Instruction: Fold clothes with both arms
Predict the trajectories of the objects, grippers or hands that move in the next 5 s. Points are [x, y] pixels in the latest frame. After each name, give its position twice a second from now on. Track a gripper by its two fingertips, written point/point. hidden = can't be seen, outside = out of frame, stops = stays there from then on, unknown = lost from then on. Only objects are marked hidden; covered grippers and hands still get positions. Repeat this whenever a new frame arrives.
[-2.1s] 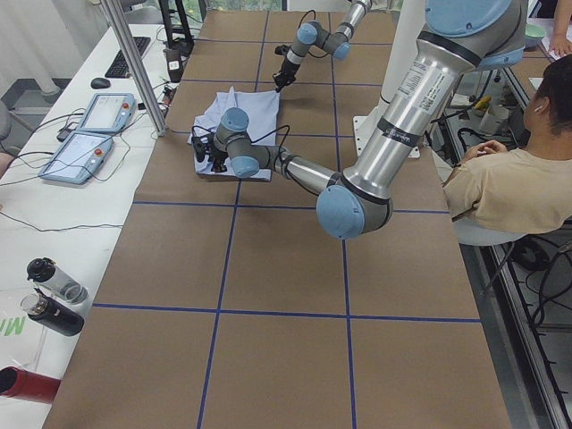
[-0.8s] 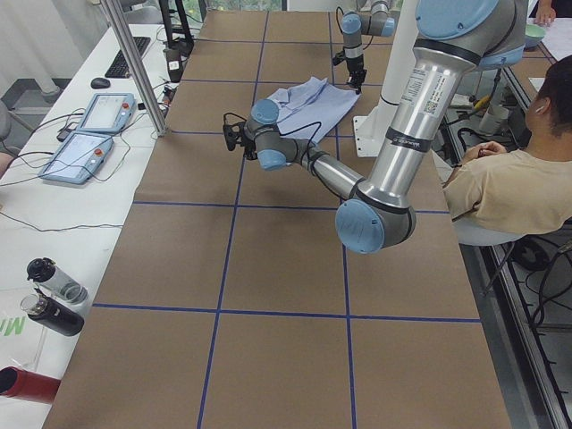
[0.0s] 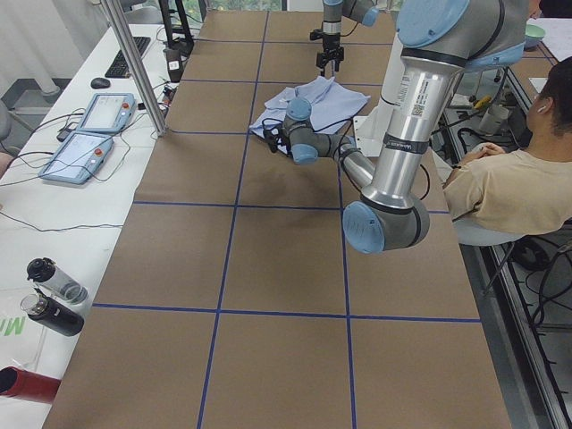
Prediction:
light blue shirt: [310, 114] [310, 114] [310, 114] [310, 114] [304, 117] [290, 125] [276, 134] [271, 137] stops
robot's left gripper: [287, 155]/[282, 145] [304, 158]/[299, 149] [304, 159]/[299, 150] [303, 161]/[298, 153] [296, 158]/[296, 158] [265, 157]/[265, 157] [219, 157]/[219, 157] [206, 156]/[206, 151] [230, 164]/[229, 149] [249, 172]/[249, 156] [252, 178]/[253, 161]
robot's right gripper: [326, 77]/[339, 72] [298, 75]/[312, 72] [295, 77]/[309, 74] [295, 78]/[309, 75] [295, 77]/[309, 74] [295, 77]/[309, 74] [295, 78]/[309, 75] [293, 86]/[306, 84] [301, 100]/[312, 95] [316, 112]/[320, 101] [318, 125]/[316, 110]

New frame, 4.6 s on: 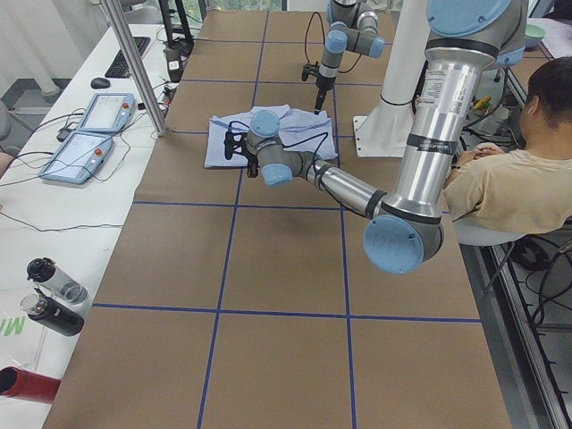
robot's right gripper: [317, 114]/[320, 102] [318, 126]/[316, 110] [319, 127]/[315, 111] [319, 123]/[315, 107] [323, 106]/[318, 91] [321, 102]/[316, 87] [314, 106]/[317, 92] [309, 108]/[322, 103] [310, 109]/[326, 107] [314, 113]/[330, 110] [318, 115]/[331, 112]

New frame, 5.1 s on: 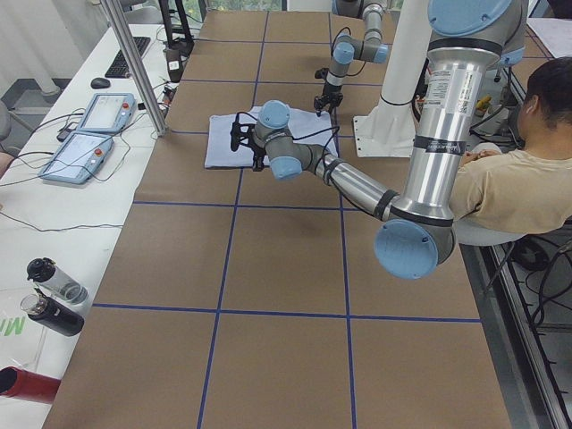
light blue shirt: [271, 138] [271, 138] [271, 138] [271, 138] [271, 138] [271, 138] [270, 137] [270, 137] [269, 136] [265, 136] [258, 136]
robot's left gripper: [254, 167]/[255, 151] [254, 167]/[256, 150] [267, 156]/[264, 139] [304, 147]/[297, 134] [329, 154]/[319, 143] [340, 160]/[330, 151] [342, 160]/[332, 152] [339, 159]/[334, 154] [336, 148]/[336, 148] [331, 127]/[330, 127] [297, 121]/[297, 121]
robot's right gripper: [319, 115]/[329, 113] [323, 115]/[324, 115] [323, 112]/[324, 112] [323, 111]/[324, 111] [323, 111]/[324, 111] [323, 111]/[324, 111] [323, 111]/[324, 111] [323, 111]/[324, 111] [323, 110]/[324, 110] [316, 99]/[316, 99] [285, 84]/[286, 85]

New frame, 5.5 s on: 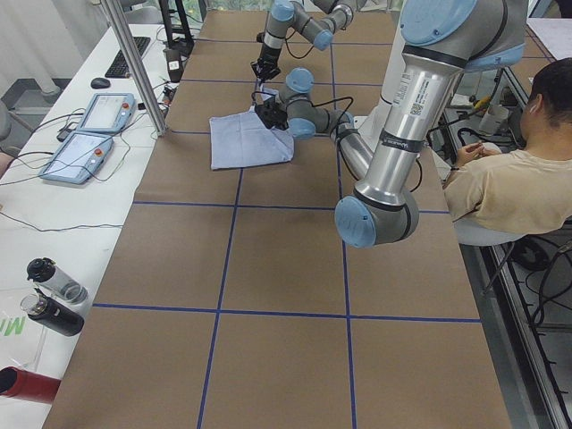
light blue shirt: [252, 137] [248, 138] [245, 138] [243, 137] stops
robot's left gripper: [269, 124]/[269, 124] [246, 132]/[246, 132] [232, 142]/[232, 142] [223, 150]/[223, 150] [214, 161]/[209, 151] [213, 161]/[207, 147] [222, 175]/[222, 159] [220, 219]/[228, 204] [218, 271]/[232, 256] [233, 281]/[252, 258] [235, 282]/[252, 255]
robot's right gripper: [261, 86]/[261, 86] [241, 94]/[242, 94] [228, 104]/[229, 104] [225, 110]/[225, 110] [215, 110]/[222, 110] [208, 102]/[226, 100] [223, 78]/[237, 72] [251, 47]/[256, 39] [275, 26]/[274, 17] [284, 22]/[283, 14] [287, 20]/[287, 13]

